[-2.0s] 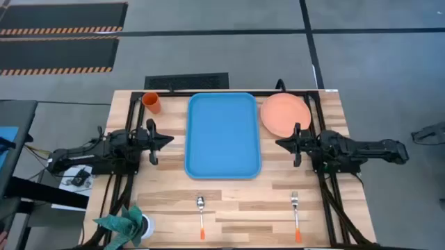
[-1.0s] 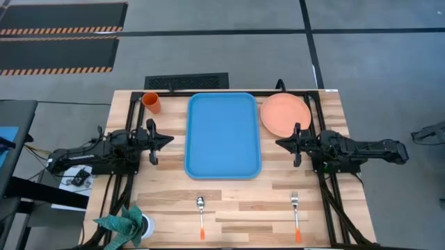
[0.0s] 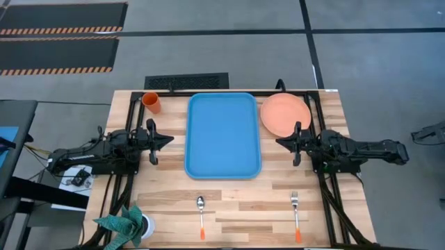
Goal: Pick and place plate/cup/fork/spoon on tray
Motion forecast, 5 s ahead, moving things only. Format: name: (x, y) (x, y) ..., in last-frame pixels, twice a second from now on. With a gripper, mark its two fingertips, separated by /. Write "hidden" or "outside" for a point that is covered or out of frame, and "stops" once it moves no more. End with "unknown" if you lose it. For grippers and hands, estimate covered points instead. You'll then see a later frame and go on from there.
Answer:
blue tray: (222, 135) (222, 135) (222, 135) (222, 135) (222, 135) (222, 135) (218, 139) (216, 138) (213, 133) (214, 132) (217, 134)
robot's right gripper: (276, 141)/(276, 139) (283, 125)/(283, 124) (267, 134)/(267, 133) (257, 145)/(259, 144) (254, 141)/(260, 140) (252, 142)/(256, 141) (251, 140)/(253, 139) (248, 135)/(250, 134) (243, 123)/(245, 122) (243, 112)/(245, 110) (239, 100)/(240, 98)

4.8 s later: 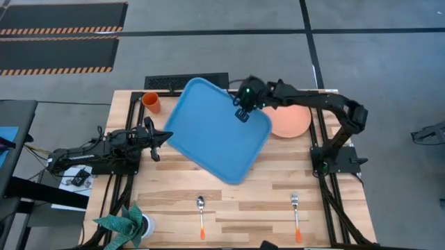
blue tray: (217, 131) (217, 138) (216, 147) (215, 153) (214, 156) (212, 159) (211, 160) (213, 160) stops
robot's right gripper: (241, 103)/(242, 101) (232, 105)/(233, 102) (227, 112)/(227, 110) (223, 116)/(223, 114) (222, 118)/(222, 116) (222, 121)/(222, 119) (222, 124)/(222, 122) (228, 126)/(228, 124) stops

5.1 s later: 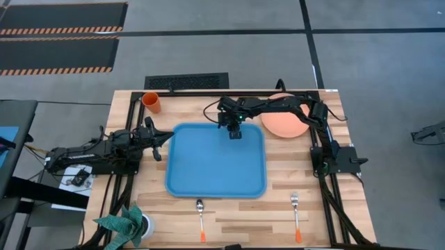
robot's left gripper: (174, 133)/(174, 133) (174, 134)/(174, 134) (176, 137)/(176, 137) (178, 138)/(178, 138) (177, 137)/(177, 137) (178, 141)/(178, 141) stops
robot's right gripper: (227, 128)/(227, 121) (237, 128)/(238, 125) (251, 147)/(251, 146) (259, 145)/(259, 144) (262, 141)/(262, 141) (261, 140)/(261, 139) (246, 153)/(246, 153) (254, 173)/(254, 173) (279, 195)/(279, 195) (298, 218)/(301, 217) (295, 215)/(301, 213)

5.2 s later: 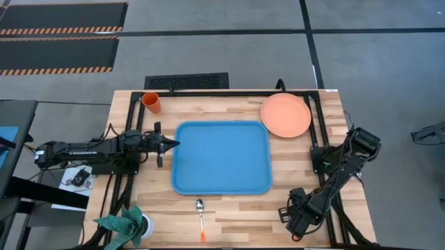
orange-handled fork: (296, 217) (296, 217) (295, 217) (295, 216) (294, 216) (277, 189) (259, 161) (261, 157) (261, 152) stops
robot's right gripper: (294, 214)/(299, 213) (295, 212)/(301, 211) (291, 211)/(297, 211) (290, 211)/(294, 211) (290, 209)/(291, 209) (281, 198)/(281, 198) (257, 155)/(257, 155) (258, 152)/(259, 152) (261, 148)/(261, 148) stops

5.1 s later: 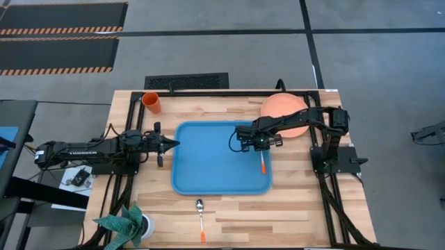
robot's left gripper: (180, 143)/(180, 143) (180, 143)/(180, 143) (180, 143)/(180, 143) (180, 143)/(180, 143) (180, 143)/(180, 143) (180, 143)/(180, 143) (180, 143)/(180, 143) (180, 142)/(180, 142) (180, 142)/(180, 142) (181, 133)/(181, 133) (175, 121)/(175, 121)
robot's right gripper: (261, 149)/(262, 149) (261, 150)/(261, 150) (260, 149)/(262, 149) (260, 149)/(262, 149) (260, 150)/(262, 149) (258, 150)/(263, 149) (260, 150)/(266, 148) (258, 148)/(258, 148) (249, 136)/(249, 136) (262, 129)/(262, 129) (262, 130)/(262, 130)

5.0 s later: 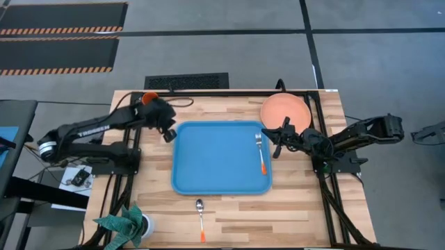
orange cup: (152, 103) hidden (152, 103) (151, 103) (152, 102) (153, 100) (159, 105) (171, 119) (178, 128) (181, 129) (184, 127)
robot's left gripper: (175, 121)/(175, 121) (161, 106)/(162, 107) (154, 97)/(157, 102) (150, 100)/(154, 105) (151, 102)/(153, 105) (152, 103)/(152, 104) (158, 110)/(158, 110) (172, 126)/(172, 126) (176, 133)/(176, 133) (176, 134)/(176, 134) (180, 131)/(180, 132)

